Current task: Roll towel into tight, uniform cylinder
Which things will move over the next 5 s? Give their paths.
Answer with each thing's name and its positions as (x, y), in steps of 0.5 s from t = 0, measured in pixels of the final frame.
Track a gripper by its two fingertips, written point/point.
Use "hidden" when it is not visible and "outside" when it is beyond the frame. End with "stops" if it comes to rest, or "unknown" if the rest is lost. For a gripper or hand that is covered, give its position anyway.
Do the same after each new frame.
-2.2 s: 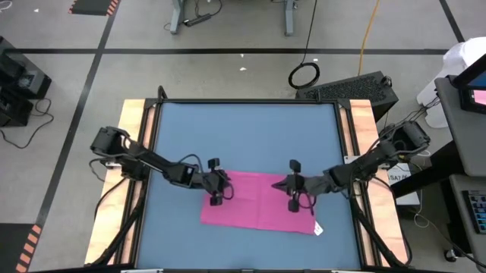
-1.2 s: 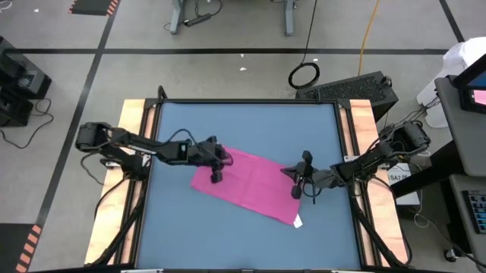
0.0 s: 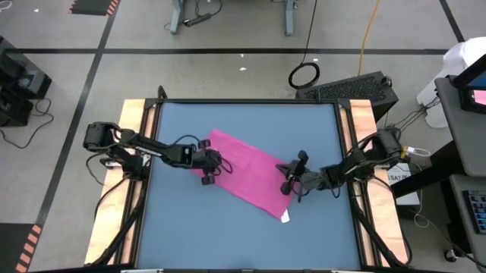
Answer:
pink towel: (245, 174) (245, 174) (245, 171) (241, 165) stops
robot's left gripper: (218, 160)/(219, 164) (214, 161)/(216, 165) (201, 162)/(203, 166) (200, 142)/(203, 146) (191, 144)/(196, 147) (189, 143)/(197, 149) (225, 165)/(227, 175) (243, 196)/(239, 209) (256, 206)/(251, 218) (256, 201)/(253, 209) (254, 205)/(254, 205)
robot's right gripper: (275, 165)/(275, 165) (275, 163)/(275, 163) (279, 180)/(279, 180) (276, 186)/(276, 186) (265, 178)/(265, 178) (267, 179)/(267, 179) (270, 197)/(270, 194) (270, 199)/(270, 194) (273, 204)/(273, 198) stops

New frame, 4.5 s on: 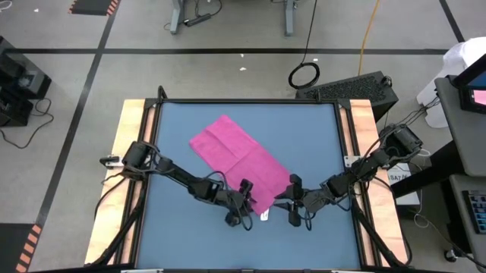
robot's left gripper: (256, 201)/(253, 209) (254, 205)/(254, 205) (258, 199)/(258, 200) (257, 197)/(257, 197) (257, 198)/(257, 198) (257, 198)/(257, 198) (256, 198)/(252, 208) (261, 197)/(260, 208) (261, 201)/(260, 206) stops
robot's right gripper: (274, 205)/(274, 199) (273, 205)/(273, 199) (268, 206)/(269, 196) (261, 211)/(263, 201) (257, 207)/(259, 201) (258, 203)/(258, 203) (260, 208)/(260, 207) (264, 206)/(264, 206) (265, 206)/(265, 206) (266, 210)/(267, 204) (266, 210)/(268, 204)

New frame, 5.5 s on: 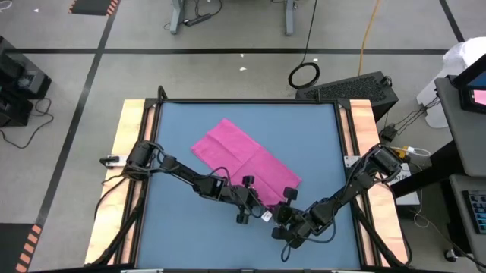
pink towel: (245, 165) (247, 165) (256, 167) (258, 168) (259, 168) (260, 169) (261, 170) (260, 183) (257, 196) stops
robot's left gripper: (263, 203)/(263, 203) (250, 193)/(249, 202) (207, 164)/(205, 175) (200, 164)/(197, 173) (203, 162)/(201, 171) (204, 163)/(203, 169) (207, 168)/(207, 168) (206, 183)/(206, 184) (199, 202)/(199, 202) (196, 200)/(196, 200) (201, 191)/(201, 191)
robot's right gripper: (266, 207)/(266, 206) (269, 207)/(269, 207) (287, 205)/(287, 205) (289, 206)/(289, 205) (289, 206)/(290, 206) (291, 207)/(291, 207) (291, 208)/(291, 208) (292, 217)/(292, 217) (294, 228)/(294, 228) (296, 222)/(296, 222) (304, 220)/(304, 219)

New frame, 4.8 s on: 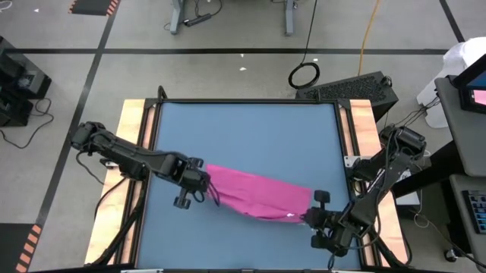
pink towel: (257, 193) (258, 192) (259, 191) (259, 188) (258, 185) (258, 182) (256, 184) (257, 183) stops
robot's left gripper: (198, 188)/(198, 188) (207, 174)/(207, 174) (211, 166)/(211, 166) (213, 160)/(213, 160) (215, 159)/(215, 159) (214, 159)/(214, 159) (207, 164)/(207, 164) (208, 165)/(208, 165) (210, 164)/(210, 164) stops
robot's right gripper: (301, 217)/(301, 217) (305, 211)/(305, 211) (310, 200)/(310, 200) (309, 194)/(309, 194) (310, 189)/(310, 188) (311, 181)/(311, 181) (307, 186)/(307, 186) (310, 180)/(310, 179) (312, 175)/(316, 168) (308, 189)/(311, 183) (290, 189)/(291, 188)

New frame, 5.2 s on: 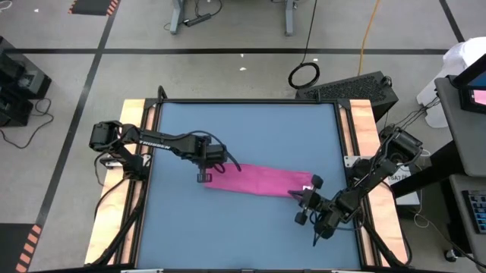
pink towel: (258, 180) (258, 180) (257, 179) (256, 178) (255, 178) (253, 178) (242, 177) (242, 179) (240, 181) stops
robot's left gripper: (210, 161)/(210, 161) (205, 159)/(205, 164) (212, 174)/(213, 180) (202, 181)/(203, 187) (197, 172)/(197, 178) (207, 173)/(207, 179) (198, 146)/(198, 151) (204, 162)/(205, 168) (202, 152)/(204, 157) (199, 146)/(201, 152) (201, 155)/(202, 160)
robot's right gripper: (288, 191)/(288, 191) (287, 192)/(287, 192) (289, 185)/(289, 185) (289, 190)/(289, 190) (272, 200)/(272, 200) (284, 193)/(284, 193) (270, 203)/(270, 203) (265, 196)/(265, 196) (262, 206)/(262, 206) (260, 203)/(260, 203) (264, 205)/(264, 204)

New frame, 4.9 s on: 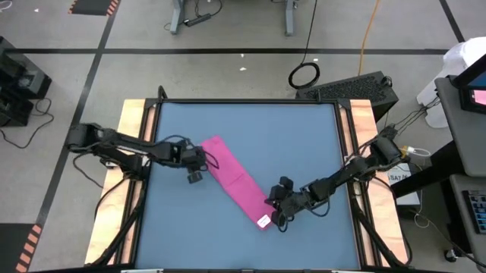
robot's left gripper: (199, 158)/(201, 163) (211, 140)/(213, 145) (217, 135)/(219, 140) (208, 154)/(209, 159) (212, 137)/(214, 142) (215, 128)/(217, 133) (214, 132)/(215, 137) (209, 129)/(212, 138) (211, 134)/(212, 143) (214, 138)/(214, 142) (210, 139)/(210, 139)
robot's right gripper: (265, 202)/(265, 202) (255, 212)/(255, 212) (256, 204)/(256, 204) (252, 203)/(252, 203) (248, 206)/(249, 205) (247, 210)/(247, 210) (254, 203)/(254, 203) (250, 193)/(250, 192) stops

